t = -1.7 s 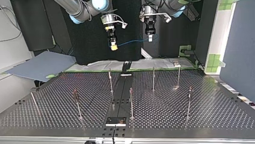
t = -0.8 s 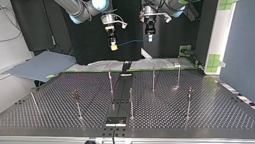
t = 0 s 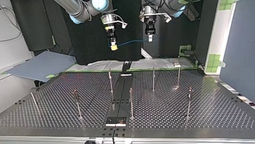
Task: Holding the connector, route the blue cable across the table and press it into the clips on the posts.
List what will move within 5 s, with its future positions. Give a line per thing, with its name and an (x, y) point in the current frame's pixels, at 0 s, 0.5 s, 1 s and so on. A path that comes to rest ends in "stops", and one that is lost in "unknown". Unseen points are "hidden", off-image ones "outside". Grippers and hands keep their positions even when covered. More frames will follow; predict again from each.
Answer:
blue cable with connector: (136, 41) (136, 41) (136, 40) (137, 40) (137, 39) (138, 38) (140, 40) (145, 44) (151, 49) (158, 54) (162, 59)
robot's left gripper: (150, 41) (150, 41) (150, 41) (150, 41) (153, 38) (153, 37) (155, 40) (165, 47) (174, 55) (182, 60) (190, 64)
robot's right gripper: (115, 48) (115, 48) (115, 48) (115, 48) (115, 47) (115, 43) (120, 46) (123, 53) (128, 58) (134, 61) (137, 66)

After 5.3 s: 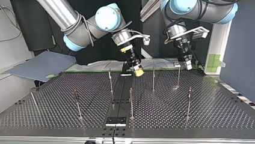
blue cable with connector: (164, 62) (168, 69) (171, 75) (176, 82) (178, 84) (178, 90) (177, 94) (177, 93) stops
robot's left gripper: (190, 69) (194, 75) (197, 82) (203, 88) (207, 93) (204, 102) (204, 102) (205, 98) (202, 94) (200, 83) (193, 77)
robot's right gripper: (139, 71) (143, 78) (145, 83) (149, 90) (151, 96) (151, 99) (149, 101) (150, 98) (149, 96) stops

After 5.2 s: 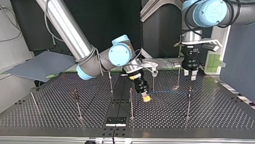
blue cable with connector: (176, 91) (175, 92) (174, 92) (174, 92) (174, 91) (173, 88) (170, 82) (168, 73) (166, 68) (165, 67) (163, 69)
robot's left gripper: (191, 77) (183, 84) (181, 93) (179, 98) (178, 97) (177, 95) (176, 87) (172, 77) (166, 66) (161, 67) (161, 70)
robot's right gripper: (147, 96) (145, 97) (144, 97) (144, 97) (144, 97) (144, 97) (141, 90) (137, 80) (137, 72) (134, 68) (135, 71)

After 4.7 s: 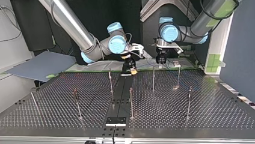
blue cable with connector: (164, 68) (163, 70) (161, 72) (160, 75) (160, 74) (160, 72) (160, 69) (159, 67) stops
robot's left gripper: (160, 68) (161, 73) (163, 79) (166, 83) (166, 79) (164, 71) (157, 66) (150, 65) (140, 68) (139, 71) (139, 72)
robot's right gripper: (134, 70) (133, 71) (128, 75) (125, 77) (125, 77) (125, 77) (124, 75) (123, 76) stops

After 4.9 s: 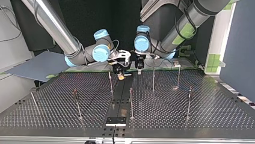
blue cable with connector: (159, 67) (159, 67) (159, 68) (158, 69) (156, 72) (154, 78) (151, 82) (151, 85) (151, 82) (150, 83) (149, 85)
robot's left gripper: (139, 72) (139, 72) (141, 75) (143, 78) (147, 82) (147, 92) (145, 92) (147, 99) (150, 93) (146, 95) (145, 100)
robot's right gripper: (122, 75) (122, 75) (121, 78) (118, 82) (114, 84) (110, 86) (106, 90) (105, 91) (105, 92) (104, 92) (101, 93)

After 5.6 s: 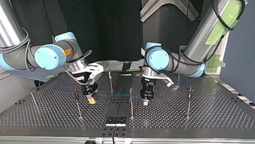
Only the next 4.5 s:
blue cable with connector: (147, 87) (146, 86) (145, 84) (144, 81) (143, 80) (142, 79) (141, 79) (140, 80) (139, 80) (139, 82)
robot's left gripper: (146, 105) (146, 102) (145, 96) (143, 86) (134, 83) (122, 81) (116, 82) (116, 90) (115, 98) (117, 106)
robot's right gripper: (95, 97) (93, 98) (93, 98) (93, 98) (92, 98) (89, 98) stops

